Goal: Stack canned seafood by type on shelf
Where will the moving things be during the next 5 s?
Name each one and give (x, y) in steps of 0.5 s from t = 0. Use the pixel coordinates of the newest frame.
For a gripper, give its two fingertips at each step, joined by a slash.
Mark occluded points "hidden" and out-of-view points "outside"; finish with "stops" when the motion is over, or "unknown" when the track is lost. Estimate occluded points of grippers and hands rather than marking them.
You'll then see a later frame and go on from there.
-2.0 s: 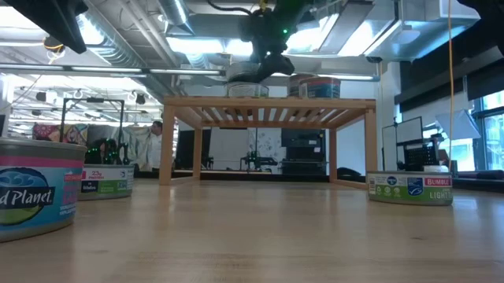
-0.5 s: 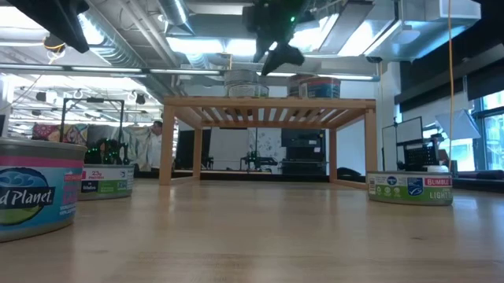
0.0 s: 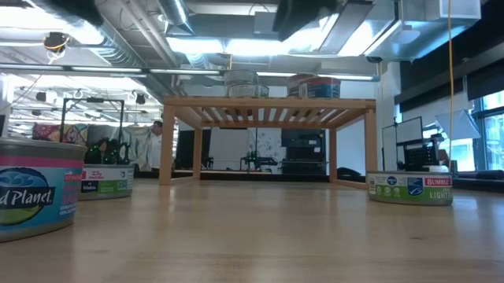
green tuna can: (100, 182) (100, 182) (100, 182) (100, 182) (100, 182) (100, 182) (100, 182) (103, 182) (108, 182) (111, 181) (129, 177)
robot's left gripper: (99, 24)/(84, 11) (94, 11)/outside (99, 41)/(75, 24) (83, 107)/(62, 104) (80, 153)/(63, 160) (88, 161)/(74, 170) (85, 170)/(73, 180) (79, 174)/(78, 175) (80, 171)/(80, 171) (87, 164)/(87, 164) (122, 159)/(122, 159)
robot's right gripper: (280, 41)/(274, 31) (354, 17)/(330, 31) (372, 11)/(338, 22) (243, 28)/(235, 36) (166, 116)/(167, 91) (144, 167)/(146, 134) (139, 160)/(143, 128) (139, 160)/(143, 128) (139, 160)/(143, 128) (146, 169)/(146, 134) (160, 177)/(158, 142)

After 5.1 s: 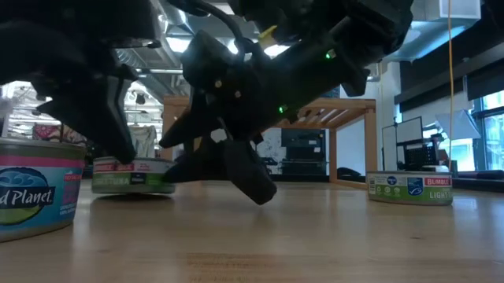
green tuna can: (134, 176) (140, 175) (145, 168) (150, 164) (154, 161) (151, 147) (164, 100) (208, 56) (254, 56) (253, 69) (253, 74)
robot's left gripper: (128, 158)/(128, 158) (137, 157)/(137, 157) (144, 140)/(144, 140) (154, 131)/(154, 131) (153, 130)/(153, 130) (133, 87)/(124, 82) (64, 45)/(53, 32) (60, 36)/(47, 22) (72, 23)/(59, 6) (77, 21)/(64, 4) (78, 20)/(65, 4)
robot's right gripper: (163, 180)/(160, 145) (168, 188)/(162, 152) (168, 188)/(162, 152) (168, 183)/(163, 150) (168, 176)/(165, 157) (164, 160)/(164, 141) (163, 121)/(160, 103) (230, 40)/(227, 27) (261, 58)/(259, 48) (257, 72)/(255, 63) (259, 80)/(257, 72)

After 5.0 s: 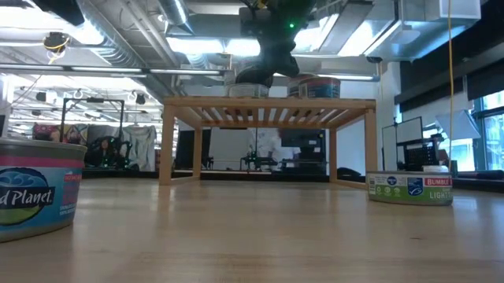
robot's left gripper: (78, 20)/(65, 4) (78, 20)/(65, 4) (78, 20)/(65, 4) (78, 20)/(65, 4) (78, 20)/(65, 4) (78, 20)/(65, 4) (78, 20)/(65, 3) (78, 20)/(65, 3) (82, 9)/outside outside outside
robot's right gripper: (259, 80)/(257, 72) (259, 81)/(257, 73) (259, 86)/(256, 71) (257, 86)/(253, 72) (253, 75)/(249, 63) (260, 82)/(253, 71) (261, 84)/(255, 73) (273, 85)/(266, 73) (281, 49)/(274, 35) (355, 5)/(340, 14) outside

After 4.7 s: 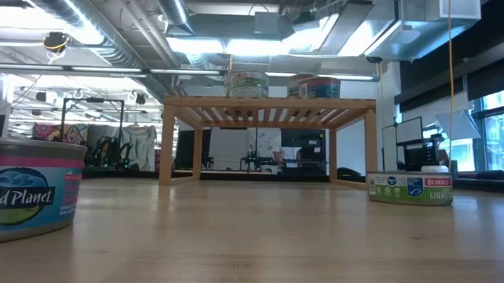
blue and pink salmon can: (20, 189) (20, 189) (20, 189) (20, 189) (20, 189) (20, 189) (20, 189) (20, 189) (24, 189) (31, 187) (42, 186)
robot's left gripper: outside outside outside outside outside (3, 80)/outside outside outside outside outside (18, 158)/outside
robot's right gripper: outside outside outside outside (259, 33)/(222, 40) stops

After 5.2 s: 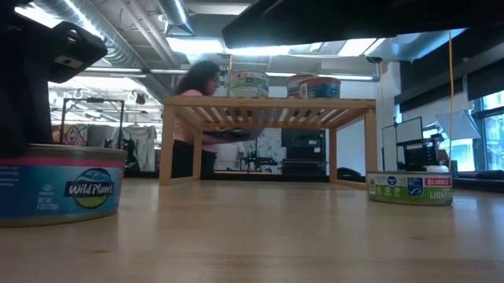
blue and pink salmon can: (50, 186) (76, 185) (108, 184) (157, 170) (174, 166) (183, 163) (187, 161) (189, 161) (190, 161) (191, 162) (194, 162)
robot's left gripper: (30, 160)/(4, 163) (26, 161)/(25, 162) (76, 151)/(76, 151) (155, 128)/(155, 128) (175, 126)/(175, 126) (183, 117)/(183, 117) (201, 114)/(201, 114) (202, 115)/(202, 115) (201, 115)/(201, 115) (200, 115)/(200, 115) (206, 117)/(206, 117)
robot's right gripper: (262, 35)/(224, 41) (262, 35)/(224, 41) (226, 95)/(202, 71) (213, 181)/(199, 128) (216, 179)/(204, 128) (223, 188)/(209, 136) (222, 190)/(211, 139) (219, 190)/(209, 138) (221, 191)/(210, 139) (228, 200)/(214, 147) (232, 208)/(214, 151)

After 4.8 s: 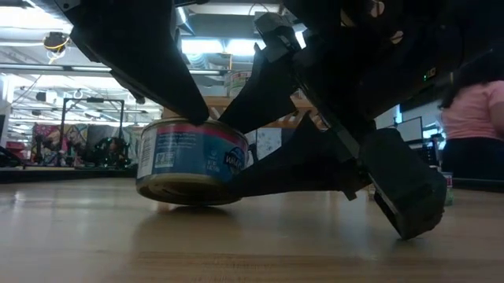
blue and pink salmon can: (192, 162) (197, 161) (199, 160) (198, 159) (196, 158) (218, 119) (245, 71) (273, 23) (290, 30) (304, 51) (311, 61)
robot's left gripper: (203, 116)/(203, 116) (210, 117)/(210, 117) (218, 111)/(218, 111) (219, 110)/(219, 110) (218, 109)/(218, 109) (200, 63)/(196, 43) (148, 33)/(134, 5) (132, 25)/outside (143, 23)/outside (156, 11)/outside (160, 12)/outside
robot's right gripper: (229, 206)/(212, 151) (233, 206)/(216, 150) (233, 201)/(218, 147) (225, 194)/(215, 146) (218, 185)/(212, 149) (216, 181)/(211, 145) (223, 140)/(219, 108) (279, 19)/(276, 4) (316, 9)/outside (313, 56)/(311, 44) (317, 68)/(314, 56)

